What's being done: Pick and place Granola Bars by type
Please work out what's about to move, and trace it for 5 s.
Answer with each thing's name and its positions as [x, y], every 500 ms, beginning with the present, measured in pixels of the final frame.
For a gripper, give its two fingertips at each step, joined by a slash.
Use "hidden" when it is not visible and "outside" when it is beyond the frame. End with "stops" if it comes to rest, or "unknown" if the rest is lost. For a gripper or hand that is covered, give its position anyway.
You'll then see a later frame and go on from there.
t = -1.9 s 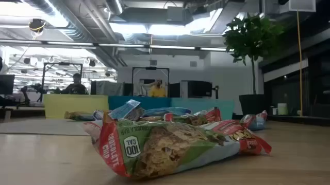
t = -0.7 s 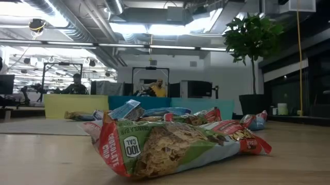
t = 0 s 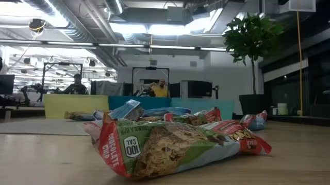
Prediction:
robot's left gripper: outside outside outside outside outside outside outside outside outside [84, 52]/[84, 52] [84, 71]/[84, 70]
robot's right gripper: outside outside outside outside outside outside outside outside outside [216, 24]/[215, 26] [209, 48]/[208, 49]

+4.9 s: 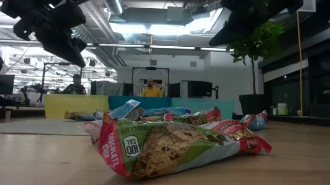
blue and tan granola bar: [81, 116] [81, 116] [81, 116] [85, 110] [89, 104] [93, 98] [99, 59] [106, 20] [109, 6] hidden hidden
robot's left gripper: [84, 67]/[83, 67] [88, 87]/[85, 87] [86, 107]/[78, 111] [80, 118]/[70, 124] [76, 120]/[74, 122] [79, 100]/[79, 100] [100, 36]/[99, 36] [98, 23]/[97, 23] [102, 9]/[102, 9] [101, 40]/[101, 41] [95, 67]/[95, 67]
robot's right gripper: [210, 44]/[209, 46] [208, 49]/[207, 50] [208, 49]/[207, 50] [208, 49]/[207, 50] [208, 49]/[207, 50] [208, 49]/[207, 50] [208, 48]/[207, 50] [208, 48]/[207, 50] [208, 48]/[207, 50] [208, 48]/[207, 50] [211, 53]/[210, 54]

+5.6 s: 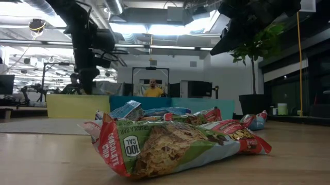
robot's left gripper: [88, 94]/[88, 94] [88, 96]/[88, 97] [88, 91]/[88, 93] [93, 63]/[93, 62] [98, 42]/[96, 38] [112, 70]/[109, 69] [108, 98]/[106, 99] [104, 102]/[100, 102] [113, 102]/[108, 102] [109, 121]/[103, 127] [110, 120]/[107, 124]
robot's right gripper: [212, 53]/[210, 54] [212, 53]/[210, 54] [212, 53]/[210, 54] [211, 53]/[210, 54] [197, 29]/[196, 31] [198, 27]/[197, 29] [198, 23]/[197, 25] stops

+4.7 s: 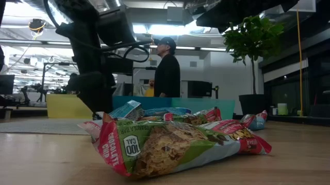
blue granola bar: [105, 116] [106, 116] [107, 114] [123, 59] [123, 38] [131, 42] [140, 47] [148, 52] [148, 76] hidden hidden
robot's left gripper: [109, 120]/[105, 125] [109, 121]/[107, 123] [108, 112]/[108, 113] [118, 56]/[117, 56] [120, 35]/[119, 35] [138, 31]/[138, 30] [140, 36]/[140, 36] [154, 54]/[154, 53] [150, 81]/[151, 80] [146, 98]/[147, 98] [141, 95]/[143, 96]
robot's right gripper: [197, 22]/[196, 24] [197, 21]/[196, 24] [197, 21]/[196, 23] [197, 21]/[196, 23] [197, 21]/[196, 23] [197, 21]/[196, 23] [197, 21]/[196, 23] [197, 21]/[196, 23] [195, 27]/[194, 29] [192, 33]/[191, 35] [192, 33]/[191, 35]

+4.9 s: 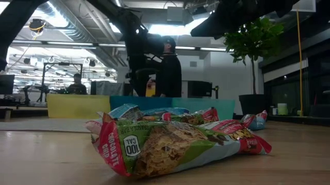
blue and silver granola bar: [124, 114] [124, 114] [124, 114] [124, 114] [124, 114] [124, 114] [124, 114] [123, 116] [114, 118] stops
robot's left gripper: [141, 97]/[143, 98] [140, 73]/[142, 71] [115, 41]/[112, 34] [117, 48]/[115, 45] [124, 76]/[126, 74] [119, 85]/[117, 81] [129, 103]/[126, 99] [116, 114]/[112, 110] [102, 104]/[98, 92] [117, 81]/[112, 66] [106, 84]/[91, 75]
robot's right gripper: [192, 33]/[191, 35] [191, 33]/[190, 34] [191, 32]/[190, 32] [186, 20]/[185, 21] [187, 21]/[185, 21] [186, 20]/[185, 20] [190, 28]/[188, 29] stops

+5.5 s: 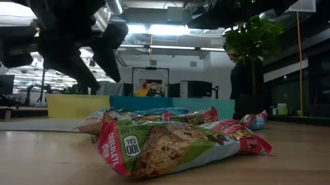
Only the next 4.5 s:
blue and silver granola bar: [113, 117] [113, 117] [113, 118] [108, 119] [103, 120] [101, 120] [122, 100] [142, 53] [151, 37] [173, 39]
red and green granola bar: [101, 125] [101, 125] [99, 125] [94, 124] [88, 123] [86, 123] [118, 92] [145, 37] [157, 18] [179, 18]
robot's left gripper: [118, 80]/[100, 88] [129, 75]/[103, 88] [130, 95]/[100, 109] [120, 101]/[92, 112] [106, 109]/[75, 119] [102, 125]/[74, 135] [122, 97]/[115, 101] [145, 47]/[144, 48] [156, 30]/[156, 30] [182, 32]/[182, 32]

